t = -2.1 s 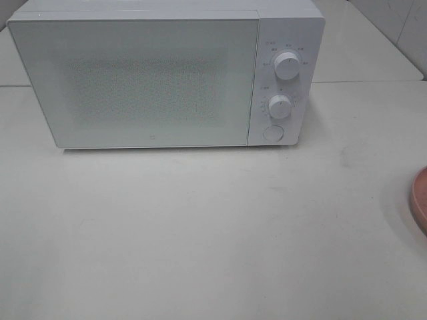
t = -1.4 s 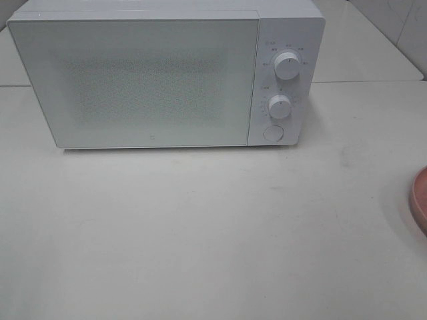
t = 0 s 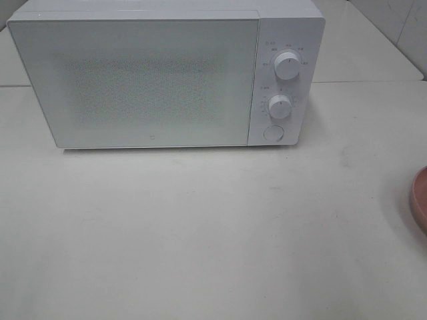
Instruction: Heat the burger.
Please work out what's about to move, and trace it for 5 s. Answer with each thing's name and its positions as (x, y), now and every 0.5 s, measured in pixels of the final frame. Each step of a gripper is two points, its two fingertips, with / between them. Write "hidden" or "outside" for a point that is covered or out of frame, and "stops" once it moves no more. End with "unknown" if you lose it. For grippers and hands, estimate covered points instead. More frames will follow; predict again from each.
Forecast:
black robot gripper: outside (408, 69)/(412, 68) (359, 79)/(363, 77) (330, 90)/(334, 88) (301, 119)/(305, 117) (289, 139)/(293, 138) (292, 143)/(295, 143) (302, 151)/(304, 153) (314, 161)/(314, 164) (310, 156)/(310, 159) (288, 151)/(288, 155)

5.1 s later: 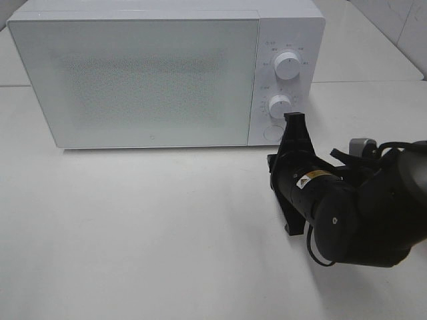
white microwave door: (142, 83) (142, 83) (142, 83) (142, 83) (142, 83) (139, 92) (119, 121) (85, 146) (76, 151) stops
black robot gripper: (283, 151)/(283, 154) (280, 144)/(280, 148) (278, 138)/(278, 141) (276, 134)/(276, 137) (274, 133)/(274, 136) (273, 132)/(273, 135) (272, 131)/(272, 135) (273, 131)/(273, 135) (278, 136)/(278, 139) (288, 151)/(290, 154) (301, 171)/(304, 173)

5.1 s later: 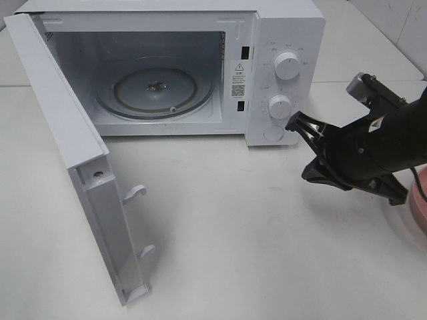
black robot gripper: (304, 175)/(307, 177) (356, 205)/(366, 203) (367, 207)/(396, 200) (393, 205)/(418, 194) (411, 214)/(426, 200) (406, 224)/(426, 207) (395, 231)/(426, 209) (393, 235)/(426, 212) (409, 233)/(426, 219) (419, 231)/(426, 224) (421, 224)/(426, 218)

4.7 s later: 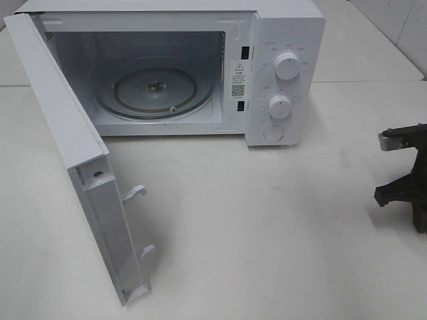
pink plate: hidden hidden hidden hidden hidden (407, 183) (372, 179) (336, 177) (301, 174) (265, 172) (239, 169)
burger: hidden hidden hidden hidden hidden hidden hidden (346, 136) (305, 134) (261, 132) (228, 129)
black robot gripper: (419, 231)/(426, 225) (422, 220)/(426, 213) (426, 209)/(426, 202) (424, 203)/(426, 196) (414, 203)/(419, 197) (388, 205)/(392, 198) (362, 212)/(365, 204) (339, 216)/(340, 208) (314, 211)/(315, 203) (288, 202)/(289, 194) (269, 195)/(271, 187)

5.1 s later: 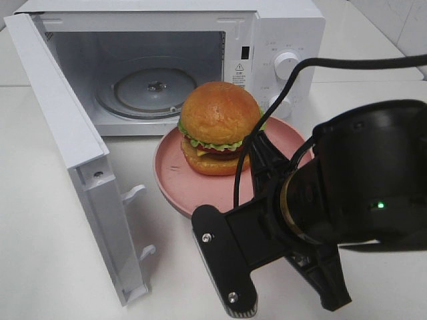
pink plate: (234, 168) (236, 162) (231, 161) (221, 145) (210, 141) (186, 138) (168, 129) (156, 118) (148, 107) (147, 96) (146, 91)
burger: (221, 129) (223, 126) (218, 127) (207, 111) (196, 107) (175, 106) (161, 97) (151, 88) (145, 78) (142, 69) (141, 66)
black robot gripper: (266, 193)/(267, 185) (274, 180)/(276, 172) (273, 175)/(276, 167) (266, 158)/(268, 150) (255, 154)/(258, 146) (229, 149)/(231, 141) (204, 138)/(207, 131) (187, 127)/(189, 120) (173, 116)/(176, 109) (166, 105)/(168, 98) (162, 102)/(164, 95)

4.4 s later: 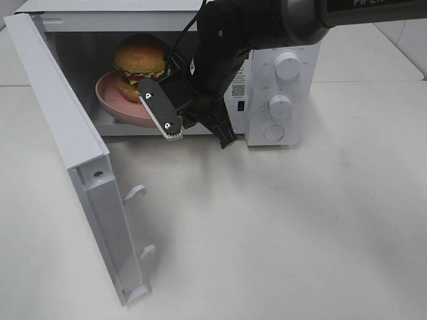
pink plate: (147, 97) (146, 92) (146, 88) stops
black robot gripper: (167, 105)/(169, 99) (163, 103)/(165, 96) (159, 100)/(161, 93) (159, 103)/(161, 90) (164, 111)/(166, 88) (187, 118)/(189, 84) (212, 135)/(212, 93) (247, 157)/(252, 106) (282, 165)/(305, 118) (350, 175)/(377, 127) outside

